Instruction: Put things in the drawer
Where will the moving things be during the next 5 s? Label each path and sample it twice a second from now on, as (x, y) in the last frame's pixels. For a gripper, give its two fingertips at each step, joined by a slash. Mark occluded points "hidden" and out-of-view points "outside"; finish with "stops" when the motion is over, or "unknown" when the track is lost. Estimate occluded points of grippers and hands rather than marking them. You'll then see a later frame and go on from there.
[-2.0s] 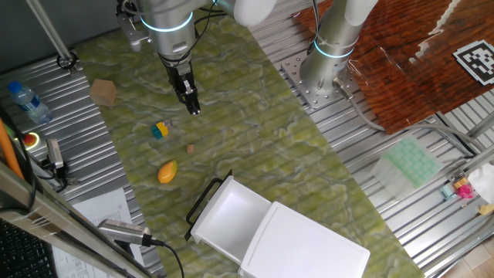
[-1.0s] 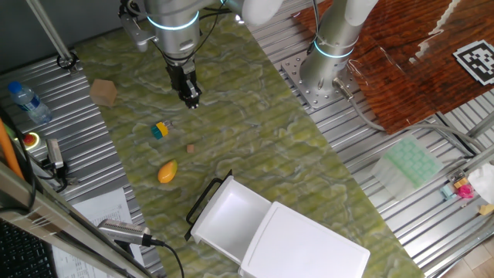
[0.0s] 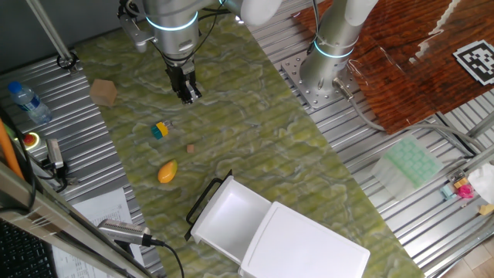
gripper: (186, 103)/(186, 103) (186, 103)/(186, 103) (186, 103)/(186, 103) (186, 103)/(186, 103) (186, 103)/(186, 103) (186, 103)/(186, 103) (186, 102)/(186, 102) (186, 102)/(186, 102) (185, 103)/(185, 103) (184, 103)/(184, 103) (176, 109)/(176, 109)

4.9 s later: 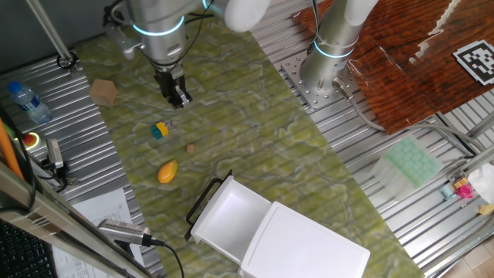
gripper: (177, 108)/(177, 108) (167, 118)/(167, 118) (163, 133)/(163, 133) (164, 149)/(164, 149) (159, 161)/(159, 161) (161, 161)/(161, 160) (165, 161)/(160, 158) (164, 163)/(159, 160) (167, 165)/(156, 158) (166, 166)/(155, 160) (164, 170)/(153, 164)

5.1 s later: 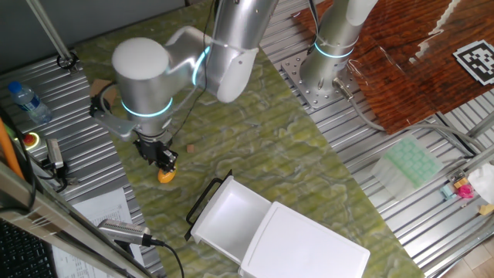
yellow-orange toy mango: (168, 171) (168, 171) (168, 171) (168, 171) (168, 171) (168, 171) (167, 171) (166, 171) (163, 168) (163, 162) (165, 163)
gripper: (164, 170)/(153, 164) (169, 175)/(153, 165) (174, 175)/(158, 166) (175, 176)/(159, 167) (175, 177)/(159, 168) (175, 177)/(159, 168) (173, 177)/(161, 169) (173, 177)/(161, 170) (170, 173)/(158, 166) (169, 165)/(157, 158) (172, 165)/(160, 157)

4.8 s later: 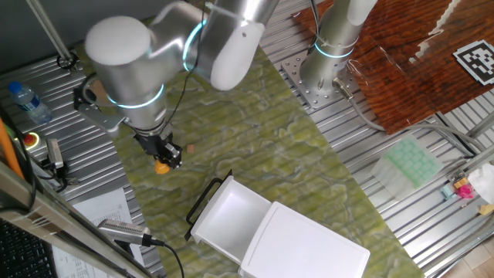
yellow-orange toy mango: (164, 163) (166, 163) (167, 162) (168, 163) (187, 164) (205, 169) (207, 172) (216, 179) (227, 189) (237, 200) (239, 207)
gripper: (171, 165)/(159, 157) (175, 165)/(162, 157) (176, 164)/(163, 156) (176, 164)/(163, 156) (190, 163)/(175, 156) (212, 169)/(198, 160) (216, 174)/(203, 164) (218, 175)/(205, 165) (235, 189)/(220, 179) (244, 199)/(231, 188) (249, 209)/(237, 196)

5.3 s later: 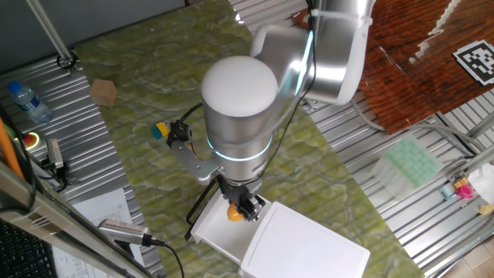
yellow-orange toy mango: (237, 210) (236, 214) (235, 217) (234, 220) (234, 221) (236, 225) (236, 230) (233, 228) (234, 226) (236, 225) (238, 224)
gripper: (246, 213)/(234, 201) (244, 218)/(232, 206) (243, 221)/(231, 208) (242, 224)/(230, 211) (242, 224)/(230, 212) (242, 224)/(230, 212) (247, 228)/(226, 208) (247, 224)/(225, 201) (226, 203)/(214, 192) (201, 177)/(201, 177) (179, 169)/(179, 169)

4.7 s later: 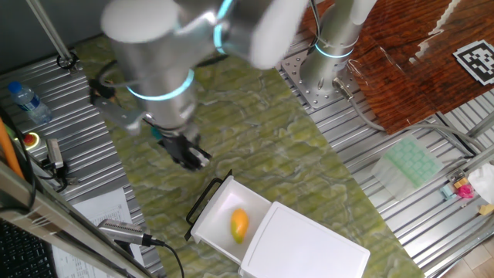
gripper: (189, 168)/(189, 168) (177, 172)/(177, 172) (180, 173)/(180, 173) (183, 175)/(183, 175) (188, 176)/(188, 176) (188, 176)/(188, 176) (183, 175)/(183, 175) (183, 175)/(183, 175) (186, 180)/(186, 180) (198, 190)/(198, 190) (203, 190)/(203, 190)

